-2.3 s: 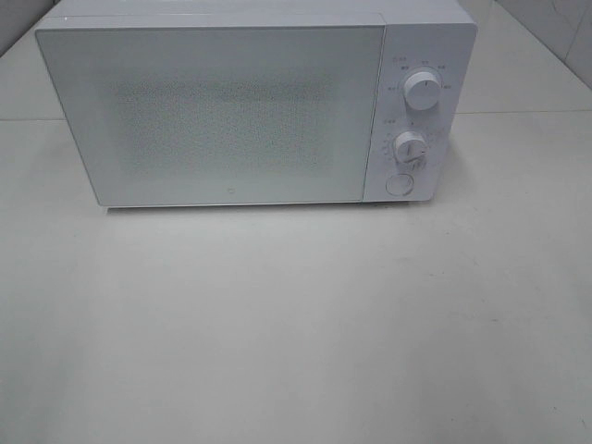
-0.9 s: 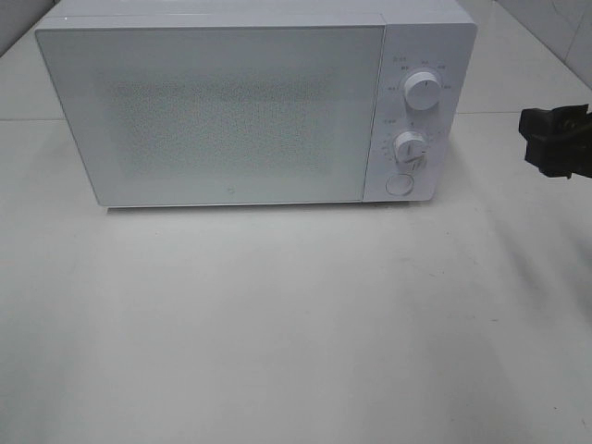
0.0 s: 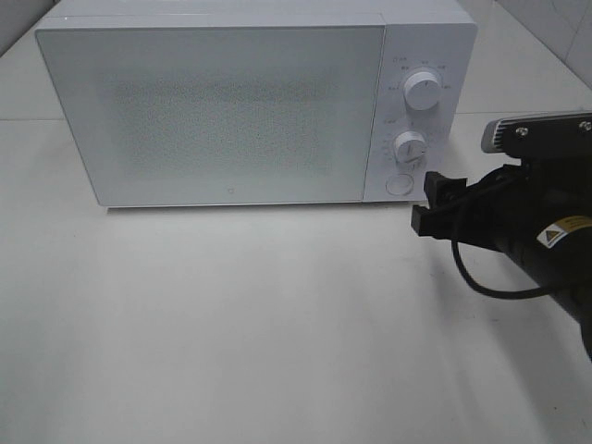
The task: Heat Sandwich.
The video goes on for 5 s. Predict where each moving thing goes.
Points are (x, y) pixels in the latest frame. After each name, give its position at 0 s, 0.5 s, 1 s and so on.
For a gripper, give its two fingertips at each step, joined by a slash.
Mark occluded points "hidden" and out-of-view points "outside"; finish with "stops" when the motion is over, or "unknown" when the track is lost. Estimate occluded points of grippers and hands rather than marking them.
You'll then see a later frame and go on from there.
white microwave door: (219, 117) (219, 117) (219, 117) (219, 117) (219, 117) (219, 117) (219, 117) (219, 117) (219, 117) (219, 117) (215, 130)
black robot gripper: (472, 192)/(477, 192) (434, 228)/(439, 228) (434, 226)/(439, 228) (435, 225)/(438, 229) (437, 227)/(438, 232) (437, 228)/(437, 232) (431, 214)/(431, 219) (416, 195)/(416, 199) (405, 186)/(405, 191) (401, 184)/(401, 188) (400, 183)/(400, 186)

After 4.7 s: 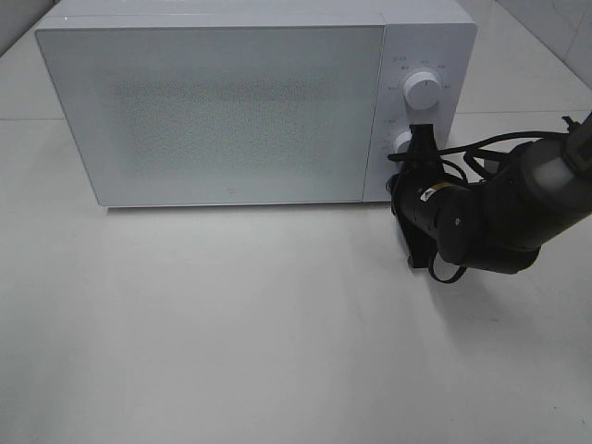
white microwave door: (219, 117) (212, 138) (193, 165) (142, 207) (130, 215) stops
black robot gripper: (401, 183)/(401, 187) (399, 182)/(399, 186) (398, 181)/(398, 185) (398, 181)/(398, 185) (398, 181)/(398, 185) (399, 184)/(400, 188) (401, 197)/(403, 201) (401, 209)/(403, 213) (398, 281)/(401, 285) (440, 278)/(445, 281) (467, 251)/(472, 255)

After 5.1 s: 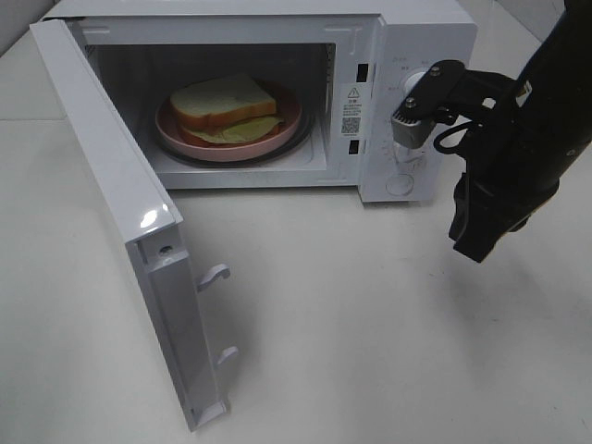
black robot gripper: (470, 242)/(475, 247) (456, 241)/(458, 246) (449, 216)/(465, 272) (443, 216)/(455, 272) (426, 194)/(440, 244) (379, 176)/(390, 219) (332, 160)/(340, 200) (300, 157)/(307, 196) (276, 162)/(282, 201) (253, 145)/(256, 181) (240, 146)/(243, 182)

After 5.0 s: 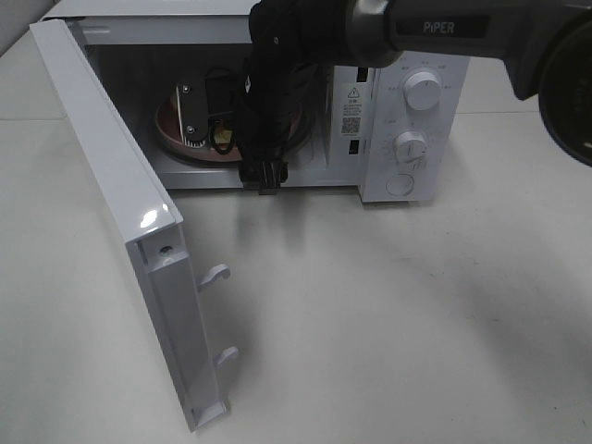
pink plate: (228, 123) (228, 123) (228, 123) (231, 123) (233, 122) (235, 123) (236, 130) (232, 136) (227, 140) (229, 143) (245, 152)
sandwich: (226, 110) (226, 110) (226, 110) (228, 110) (230, 109) (230, 110) (230, 117) (225, 122) (220, 126) (222, 129) (238, 138)
black robot gripper: (240, 146)/(243, 182) (235, 149)/(237, 184) (235, 146)/(236, 178) (236, 146)/(237, 169) (237, 147)/(238, 158) (243, 148)/(245, 157) (252, 155)/(254, 165) (255, 160)/(257, 169) (257, 163)/(258, 172) (267, 166)/(269, 175) (291, 173)/(293, 183)

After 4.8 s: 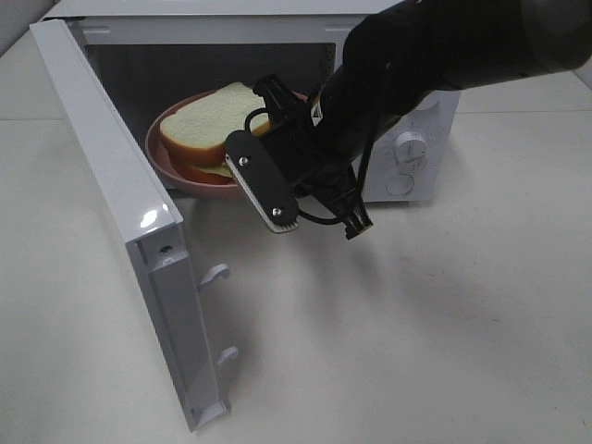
pink plate: (233, 145) (262, 163) (290, 171) (318, 179) (348, 184) (398, 177) (465, 168) (504, 159) hidden hidden hidden
sandwich: (227, 131) (254, 149) (286, 156) (317, 163) (351, 167) (401, 159) (466, 149) (505, 141) hidden hidden hidden
black robot gripper: (277, 167)/(278, 177) (313, 182)/(315, 191) (350, 189)/(353, 199) (388, 196)/(391, 207) (428, 200)/(430, 211) (479, 197)/(482, 208) (535, 194)/(538, 205) (567, 187)/(570, 198) outside outside outside

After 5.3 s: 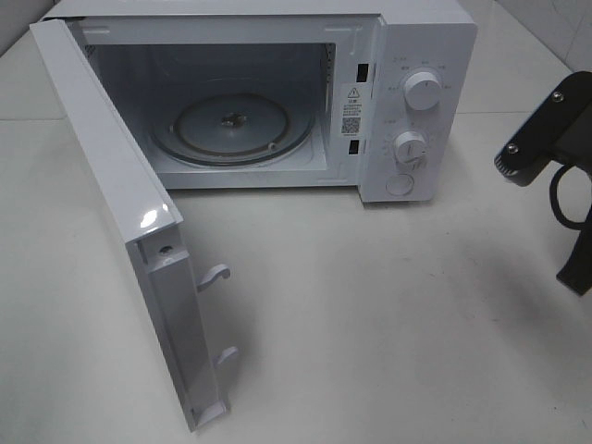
black robot gripper: outside outside (590, 246)/(590, 255) (583, 262)/(584, 271) (563, 274)/(564, 283) (559, 275)/(560, 285) (555, 275)/(555, 286) (553, 265)/(545, 289) (550, 256)/(536, 291) outside outside

